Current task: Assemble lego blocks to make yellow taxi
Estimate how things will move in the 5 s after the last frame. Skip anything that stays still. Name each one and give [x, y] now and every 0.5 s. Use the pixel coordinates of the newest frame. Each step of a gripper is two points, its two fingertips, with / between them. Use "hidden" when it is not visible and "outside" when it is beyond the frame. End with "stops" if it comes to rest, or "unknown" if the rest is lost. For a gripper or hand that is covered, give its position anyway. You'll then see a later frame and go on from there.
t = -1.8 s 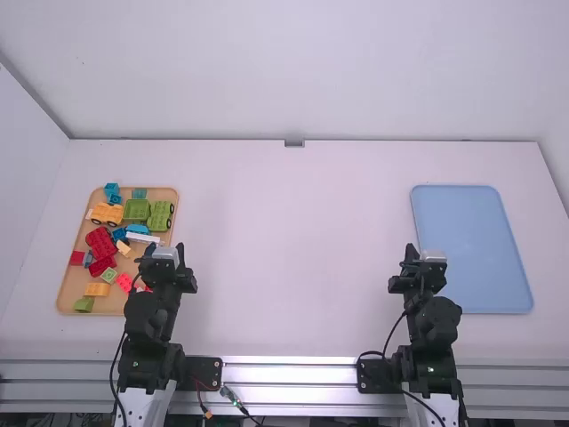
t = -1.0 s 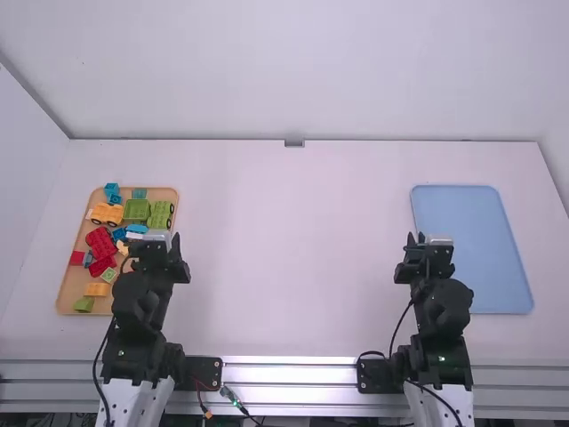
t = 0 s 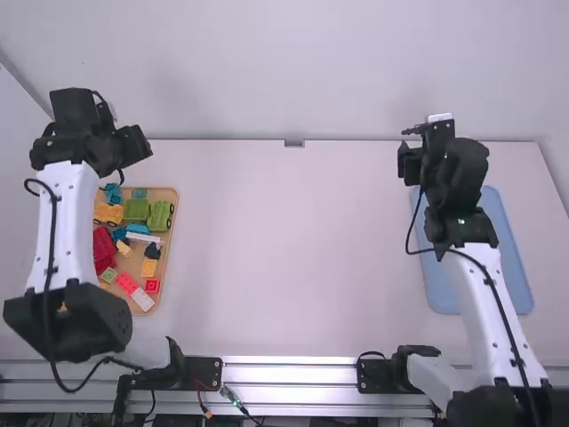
yellow wheeled car base: [108, 214] [108, 214] [108, 214] [108, 214] [108, 214] [108, 214] [108, 214] [108, 214] [129, 209] [183, 197] [236, 184]
robot's left gripper: [119, 158]/[146, 145] [97, 167]/[126, 144] [75, 197]/[102, 170] [93, 220]/[115, 192] [104, 226]/[122, 198] [107, 227]/[122, 202] [108, 228]/[122, 204] [108, 229]/[121, 207] [109, 224]/[117, 209] [95, 201]/[108, 185] [226, 193]/[239, 205]
robot's right gripper: [404, 142]/[440, 136] [388, 120]/[430, 107] [369, 118]/[410, 102] [368, 121]/[409, 105] [368, 127]/[408, 111] [368, 128]/[408, 112] [368, 128]/[408, 112] [368, 128]/[408, 112] [368, 129]/[408, 113] [368, 129]/[408, 113] [362, 131]/[401, 114]

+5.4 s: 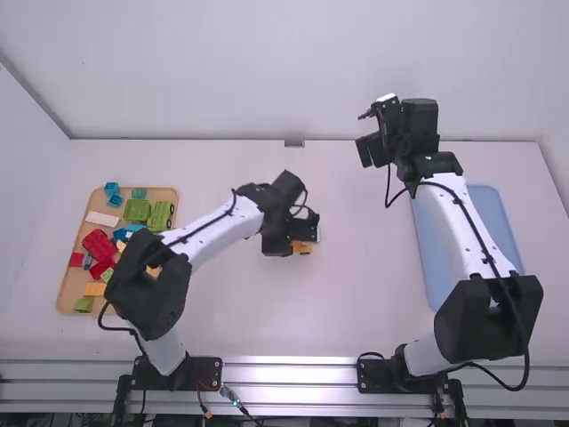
yellow wheeled car base: [297, 246] [298, 262] stops
yellow lego brick: [148, 268] hidden hidden hidden [148, 268] [148, 268] hidden hidden hidden [186, 211] [255, 172]
robot's left gripper: [285, 235]/[285, 254] [288, 246]/[286, 280] [261, 202]/[276, 235] [162, 214]/[198, 218] [135, 251]/[172, 255] [127, 267]/[154, 265] [137, 267]/[159, 267] [145, 272]/[157, 272] [145, 269]/[153, 268] [180, 198]/[187, 202] [263, 171]/[267, 179]
robot's right gripper: [360, 142]/[398, 125] [360, 142]/[398, 125] [360, 142]/[398, 125] [360, 141]/[398, 124] [360, 134]/[399, 117] [347, 132]/[385, 113] [346, 131]/[384, 112] [346, 130]/[384, 111] [344, 131]/[382, 111] [318, 128]/[345, 105] [295, 167]/[293, 138]

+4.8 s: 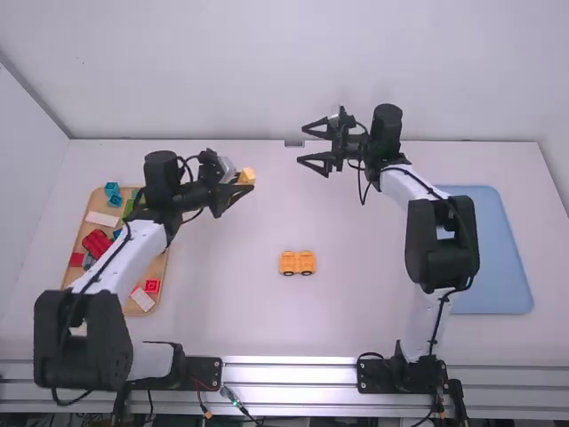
yellow lego brick: [246, 177] [272, 162] [287, 160] [286, 161] [287, 156] [329, 194] [341, 242] [341, 260] stops
robot's left gripper: [248, 176]/[253, 184] [276, 162]/[277, 169] [289, 162]/[290, 170] [289, 160]/[290, 168] [287, 154]/[291, 182] [277, 170]/[289, 191] [273, 168]/[287, 189] [259, 164]/[274, 184] [256, 168]/[271, 186] [275, 198]/[278, 225] [290, 232]/[286, 267]
robot's right gripper: [298, 160]/[301, 129] [290, 173]/[285, 145] [283, 168]/[280, 150] [285, 164]/[284, 153] [286, 153]/[286, 146] [324, 198]/[329, 192] [334, 244]/[337, 236] [332, 264]/[333, 257] [330, 267]/[338, 237] [336, 255]/[345, 224] [336, 275]/[344, 243]

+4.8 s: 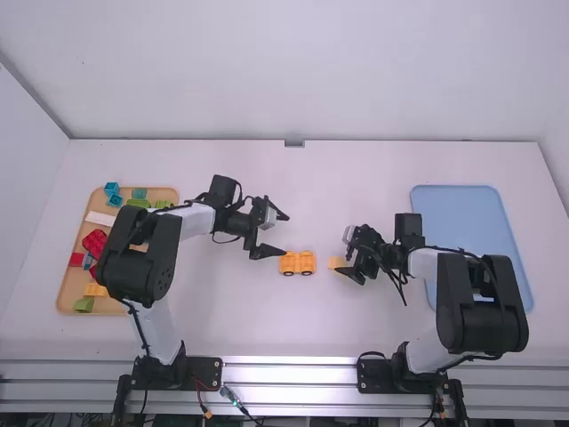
yellow lego brick: [338, 263] [337, 263] [337, 262] [329, 258] [315, 257] [308, 259] stops
robot's left gripper: [289, 220]/[286, 253] [288, 237]/[286, 271] [290, 244]/[288, 278] [298, 247]/[299, 280] [300, 255]/[300, 274] stops
robot's right gripper: [335, 269]/[345, 237] [333, 275]/[339, 246] [334, 262]/[335, 255] [326, 258]/[326, 249] [307, 260]/[306, 251] [307, 262]/[306, 253] [304, 264]/[304, 255] [303, 270]/[302, 247] [300, 258]/[300, 258] stops

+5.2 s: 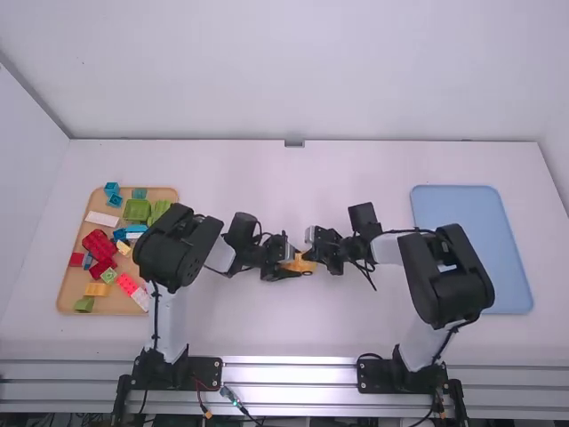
robot's left gripper: [300, 254]/[300, 273] [300, 243]/[301, 276] [257, 222]/[267, 252] [156, 217]/[186, 215] [107, 243]/[138, 222] [115, 249]/[135, 236] [116, 257]/[132, 244] [121, 257]/[137, 244] [127, 256]/[137, 249] stops
robot's right gripper: [303, 257]/[303, 257] [317, 235]/[325, 198] [311, 231]/[320, 194] [309, 209]/[324, 174] [322, 199]/[342, 167] stops

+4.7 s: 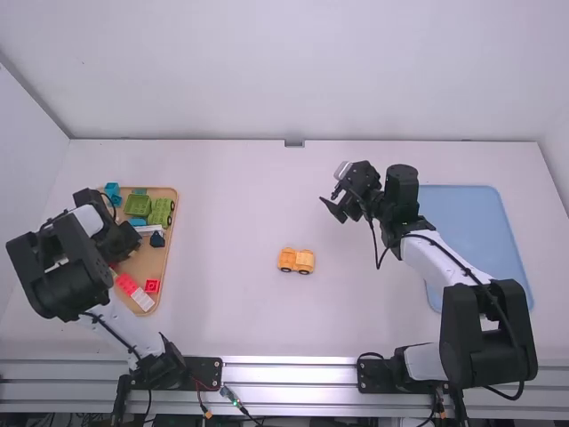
yellow sloped lego brick: hidden hidden hidden [251, 172] [264, 172] [270, 171] [273, 172] [287, 171] [295, 172] [286, 177] [283, 178]
robot's left gripper: [129, 255]/[136, 250] [129, 239]/[134, 236] [208, 177]/[214, 178] [258, 175]/[263, 178] [268, 173]/[273, 176] [270, 175]/[275, 178] [257, 170]/[287, 184] [258, 180]/[280, 195] [276, 166]/[279, 195] [283, 171]/[285, 198] [283, 173]/[285, 191]
robot's right gripper: [321, 197]/[343, 165] [318, 189]/[343, 160] [302, 170]/[315, 149] [278, 182]/[281, 164] [271, 174]/[278, 160] [263, 173]/[270, 162] [266, 168]/[270, 163] [292, 163]/[293, 155] [285, 177]/[283, 168] stops

